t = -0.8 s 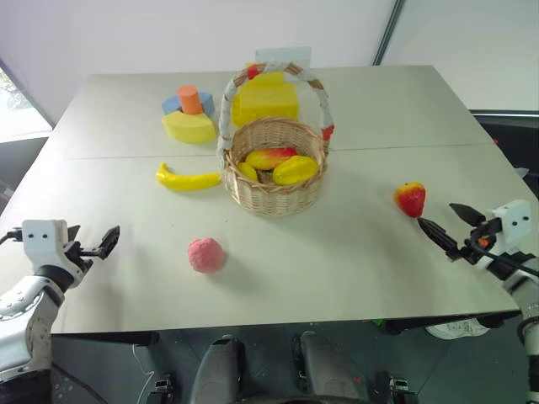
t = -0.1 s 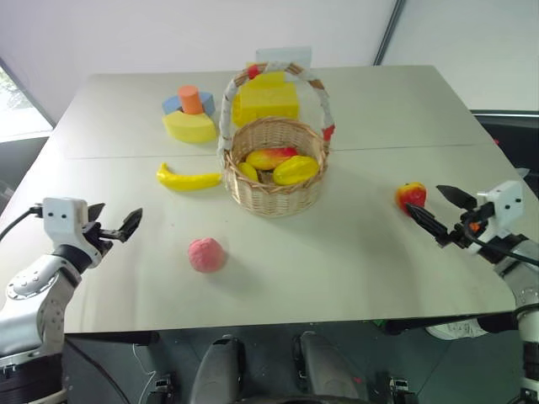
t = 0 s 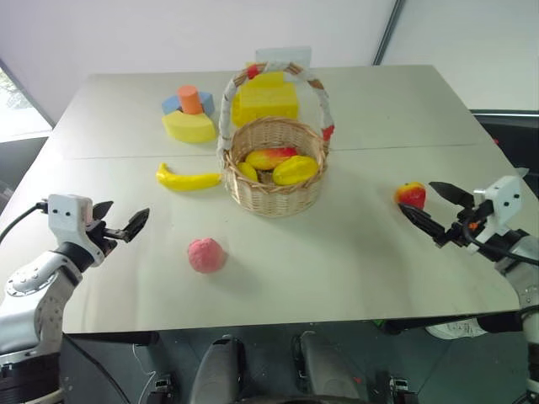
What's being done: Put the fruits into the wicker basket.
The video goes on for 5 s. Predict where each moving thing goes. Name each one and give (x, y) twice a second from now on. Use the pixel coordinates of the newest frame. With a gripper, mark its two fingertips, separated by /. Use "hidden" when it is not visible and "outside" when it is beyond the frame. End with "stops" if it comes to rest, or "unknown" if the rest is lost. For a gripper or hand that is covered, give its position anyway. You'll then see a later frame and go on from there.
pink round fruit: (206, 255) (206, 255) (206, 248) (214, 208) (247, 193) (270, 184) (273, 184) (268, 184) (272, 184) hidden (270, 184)
yellow banana: (188, 180) (188, 180) (188, 180) (188, 180) (188, 180) (188, 180) (188, 180) (181, 172) (222, 148) (275, 150) (285, 166)
left gripper: (114, 201)/(149, 209) (195, 222)/(216, 252) (199, 227)/(218, 253) (205, 191)/(225, 214) (213, 145)/(239, 175) (202, 139)/(225, 171) (184, 170)/(196, 197) (182, 164)/(190, 182) (220, 144)/(230, 160) (272, 129)/(289, 157) (287, 132)/(306, 166)
right gripper: (429, 183)/(398, 203) (329, 192)/(313, 230) (314, 203)/(300, 246) (304, 204)/(291, 248) (305, 199)/(287, 240) (299, 194)/(281, 234) (292, 191)/(275, 233) (294, 192)/(275, 232) (301, 185)/(282, 224) (323, 176)/(300, 211) (373, 174)/(344, 198)

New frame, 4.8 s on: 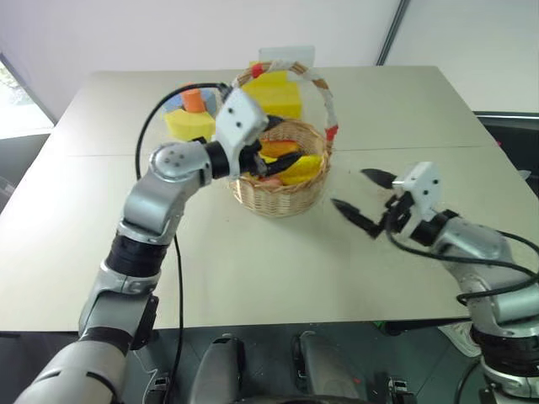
pink round fruit: (270, 184) hidden hidden (268, 184) (273, 184) (272, 184) (268, 181) (339, 157) hidden hidden hidden
yellow banana: (286, 166) (283, 165) (280, 165) (278, 164) (282, 165) (282, 166) (279, 163) (356, 146) (414, 140) (424, 146) (432, 150)
red and yellow strawberry: hidden hidden (407, 194) (349, 165) (269, 155) (252, 169) (250, 164) (328, 136) (388, 126) (400, 131) (409, 136)
wicker basket: (275, 157) (275, 157) (275, 157) (275, 157) (275, 157) (275, 157) (276, 153) (361, 136) (422, 132) (433, 137) (441, 141)
left gripper: (284, 119)/(303, 152) (293, 152)/(310, 186) (292, 179)/(309, 212) (255, 178)/(273, 205) (235, 180)/(256, 204) (243, 180)/(264, 205) (251, 182)/(271, 207) (258, 180)/(278, 206) (237, 183)/(260, 205) (195, 190)/(221, 208) (162, 195)/(190, 210)
right gripper: (360, 170)/(331, 199) (391, 180)/(365, 197) (412, 185)/(388, 192) (358, 160)/(330, 170) (291, 142)/(265, 167) (305, 143)/(282, 170) (326, 138)/(309, 136) (410, 130)/(401, 131) (438, 141)/(426, 150) (396, 166)/(377, 183) (361, 186)/(338, 209)

